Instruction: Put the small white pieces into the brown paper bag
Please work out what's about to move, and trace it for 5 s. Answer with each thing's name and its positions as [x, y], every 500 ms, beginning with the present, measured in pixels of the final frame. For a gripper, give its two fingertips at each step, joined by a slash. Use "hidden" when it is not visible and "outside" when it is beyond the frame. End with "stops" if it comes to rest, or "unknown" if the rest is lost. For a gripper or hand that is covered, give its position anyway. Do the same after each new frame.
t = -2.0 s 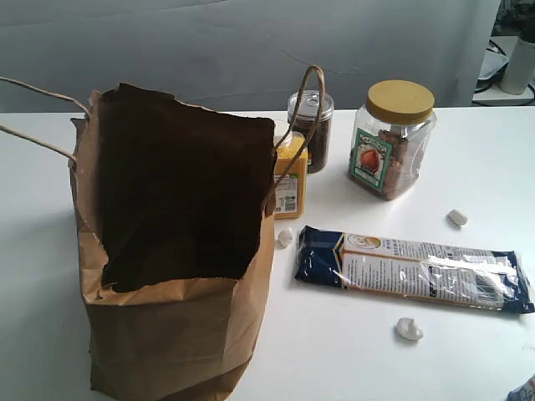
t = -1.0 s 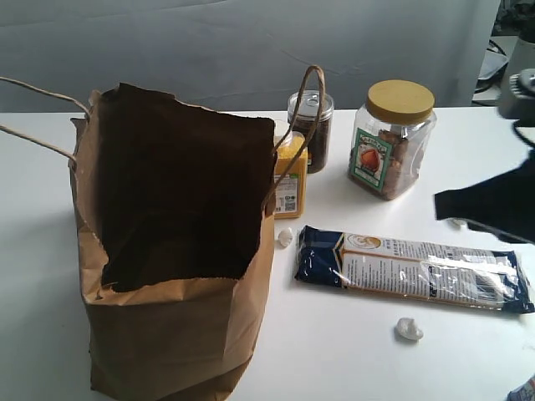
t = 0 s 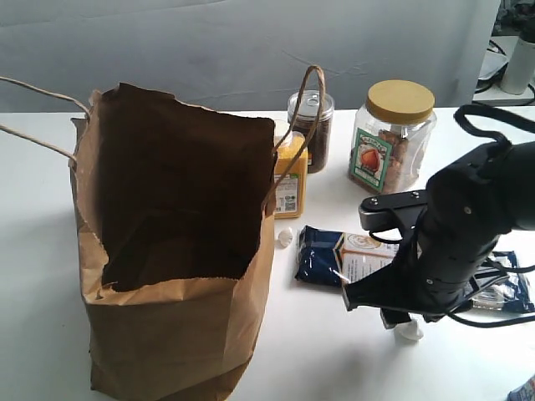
small white lump: [409, 329] [408, 333] [400, 326] [351, 276] [278, 202] [222, 176] [190, 222] [170, 252] stops
brown paper bag: [174, 244] [174, 244] [174, 244] [174, 244] [174, 244] [176, 243] [183, 241] [187, 239] stops
robot's right gripper: [385, 323]/[424, 316] [392, 337]/[418, 332] [396, 322]/[403, 321] [359, 291]/[366, 289] [308, 223]/[315, 219] [170, 135]/[178, 133] [119, 159]/[166, 144] [308, 199]/[308, 199] [489, 193]/[489, 193] [457, 207]/[489, 206] [451, 208]/[482, 207]

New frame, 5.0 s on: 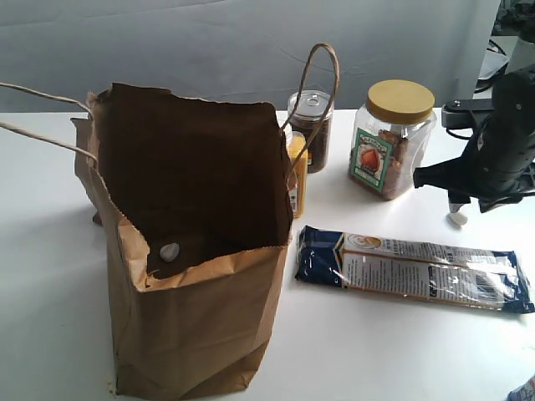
small white oblong piece: [457, 218] [460, 218] [455, 205] [435, 212] hidden [273, 224] [215, 185] hidden hidden hidden hidden
robot's right gripper: [451, 208]/[482, 207] [448, 216]/[477, 214] [454, 211]/[459, 211] [433, 204]/[439, 203] [387, 244]/[392, 243] [302, 229]/[307, 226] [197, 170]/[203, 168] [143, 174]/[189, 161] [301, 206]/[301, 206] [388, 196]/[388, 196] [329, 196]/[329, 196]

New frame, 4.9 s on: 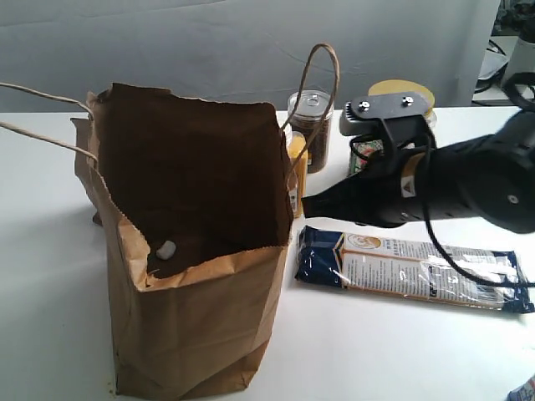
small white lump: [166, 250] [156, 251] [147, 255] [138, 258] [131, 261] stops
small white round piece: [285, 237] [285, 237] hidden hidden hidden hidden [341, 231] hidden hidden [183, 256] hidden
brown paper bag: [187, 239] [178, 240] [171, 241] [164, 243] [158, 244] stops
robot's right gripper: [341, 201]/[341, 201] [293, 198]/[314, 194] [283, 221]/[303, 216] [274, 234]/[293, 229] [280, 238]/[284, 237] [304, 230]/[307, 230] [334, 241]/[338, 239] [142, 182]/[147, 180] [83, 171]/[154, 158] [83, 178]/[179, 161] [121, 142]/[148, 138]

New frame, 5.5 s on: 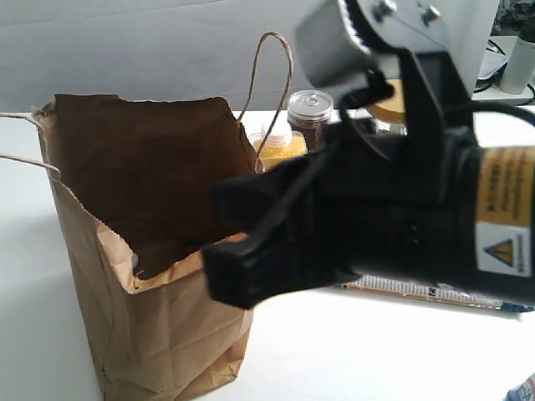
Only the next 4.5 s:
robot's right gripper: [227, 199]/[227, 199] [465, 153]/[465, 153] outside outside outside outside stops

